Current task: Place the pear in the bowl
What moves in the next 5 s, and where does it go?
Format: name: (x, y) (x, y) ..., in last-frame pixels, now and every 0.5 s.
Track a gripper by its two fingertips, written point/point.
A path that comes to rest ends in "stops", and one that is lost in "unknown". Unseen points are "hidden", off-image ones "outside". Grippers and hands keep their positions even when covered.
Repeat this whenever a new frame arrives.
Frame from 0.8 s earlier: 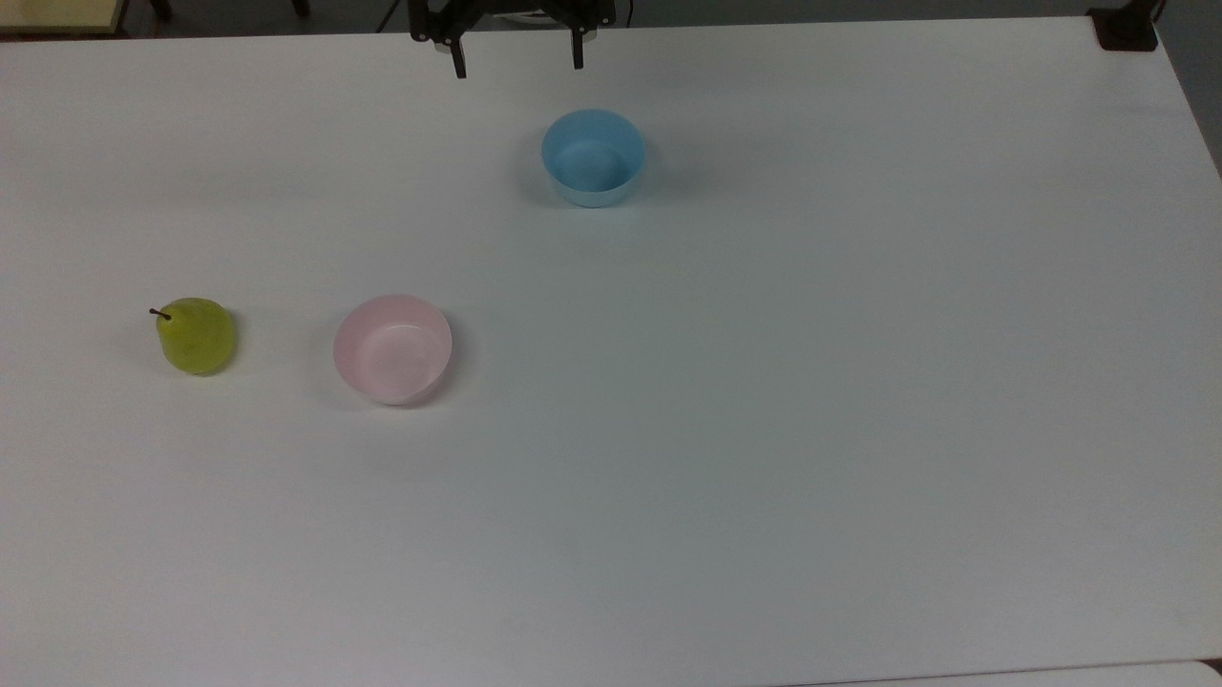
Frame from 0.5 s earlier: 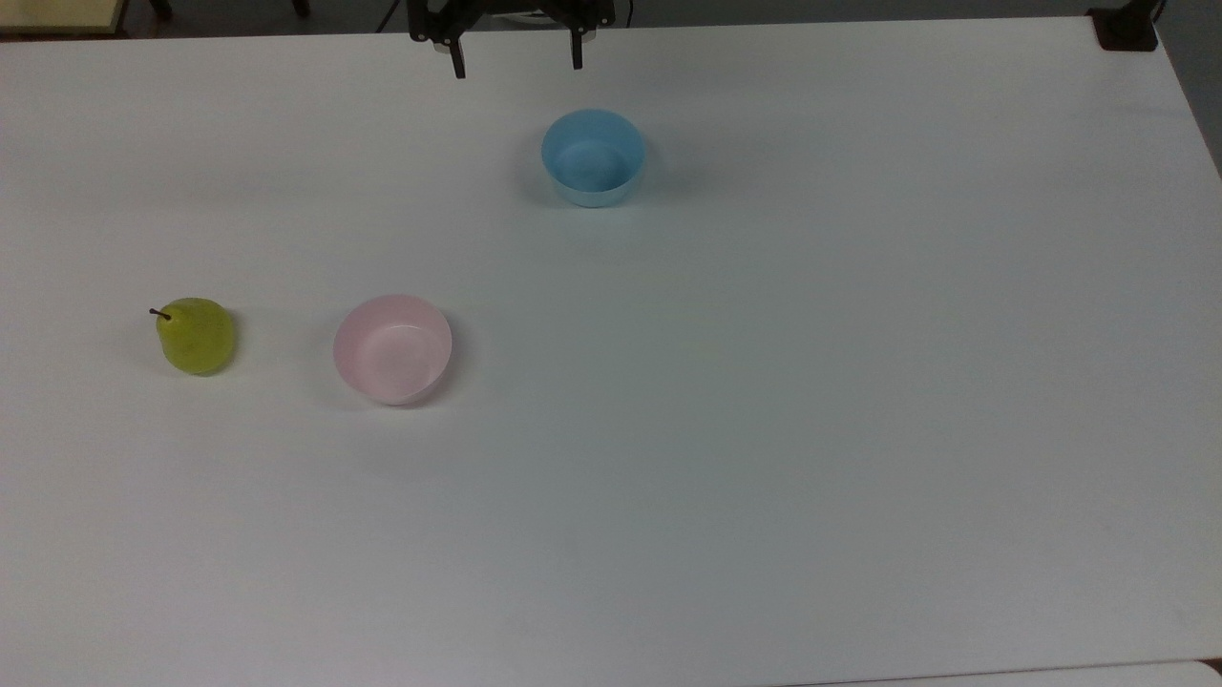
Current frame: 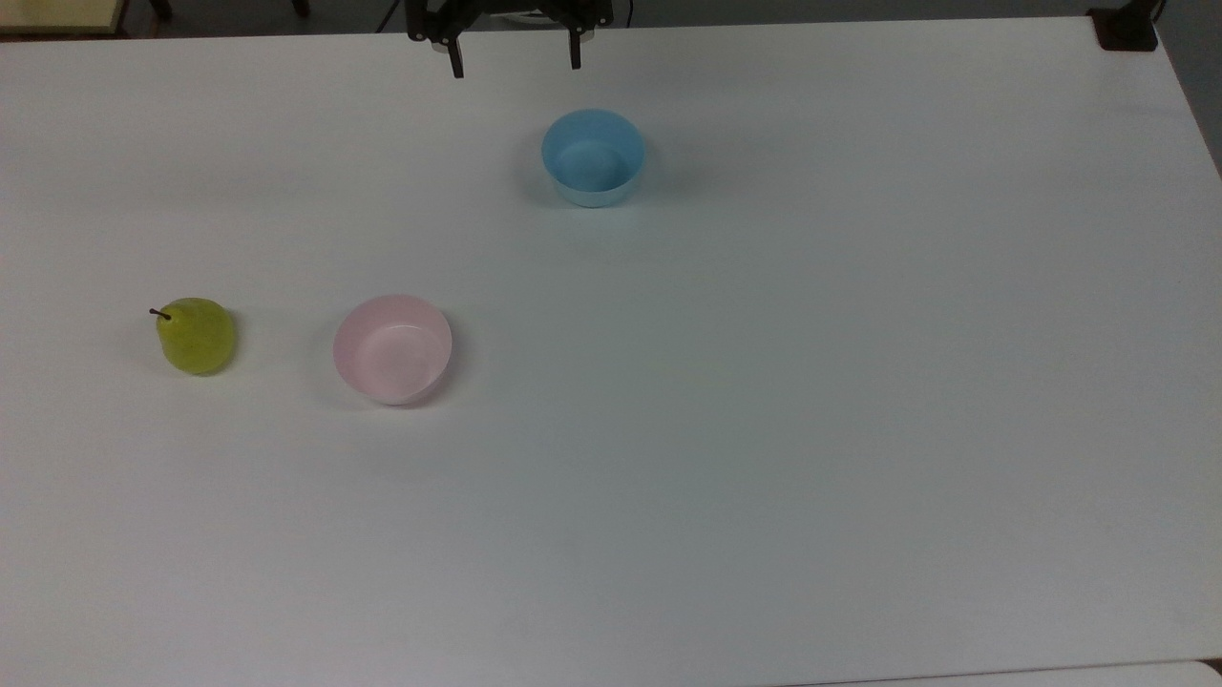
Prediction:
green pear: (197, 336) (197, 336) (197, 336) (197, 336) (197, 336) (197, 336) (196, 333) (198, 294) (266, 265) (343, 266) (374, 291)
gripper: (462, 72)/(568, 64) (385, 77)/(489, 56) (210, 117)/(317, 104) (123, 238)/(224, 238) (125, 304)/(219, 308) (140, 325)/(230, 328) (163, 340)/(221, 342) (164, 300)/(225, 300) (209, 252)/(276, 252) (319, 257)/(387, 258) (336, 284)/(401, 286)

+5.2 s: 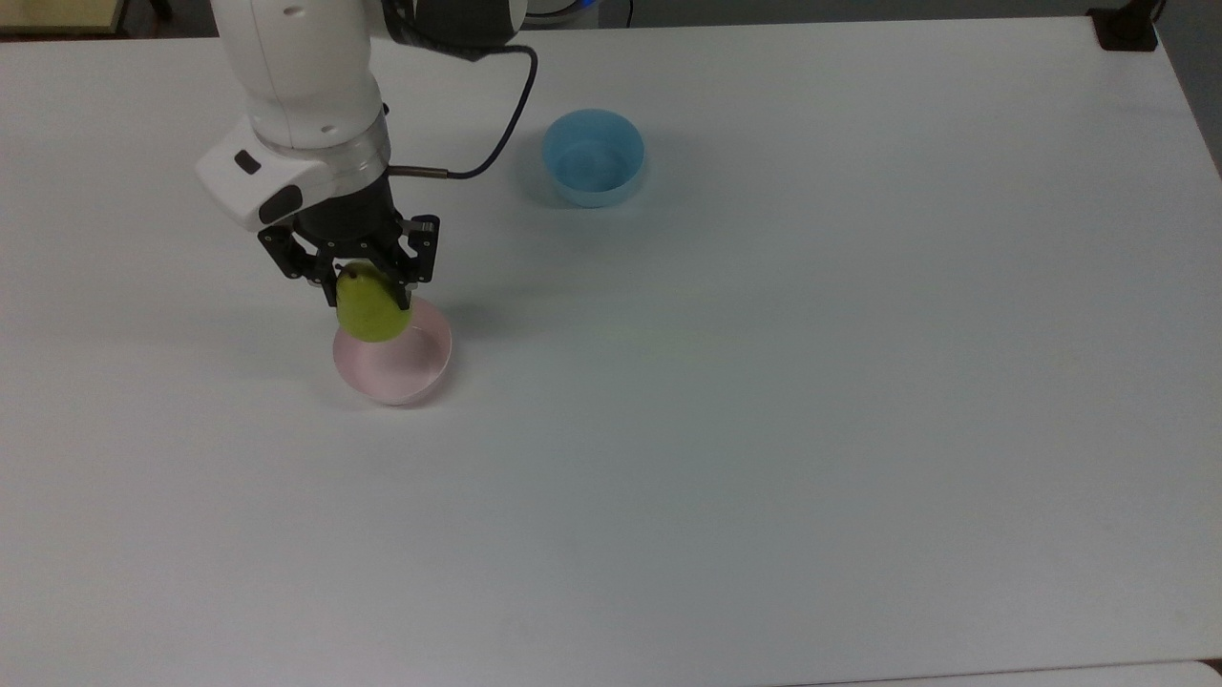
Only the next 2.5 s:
green pear: (372, 302) (381, 325) (388, 338) stops
gripper: (337, 301)/(399, 303) (347, 328)/(405, 330) (356, 340)/(412, 342) (348, 340)/(421, 342) (328, 303)/(422, 306) (375, 112)/(481, 109)

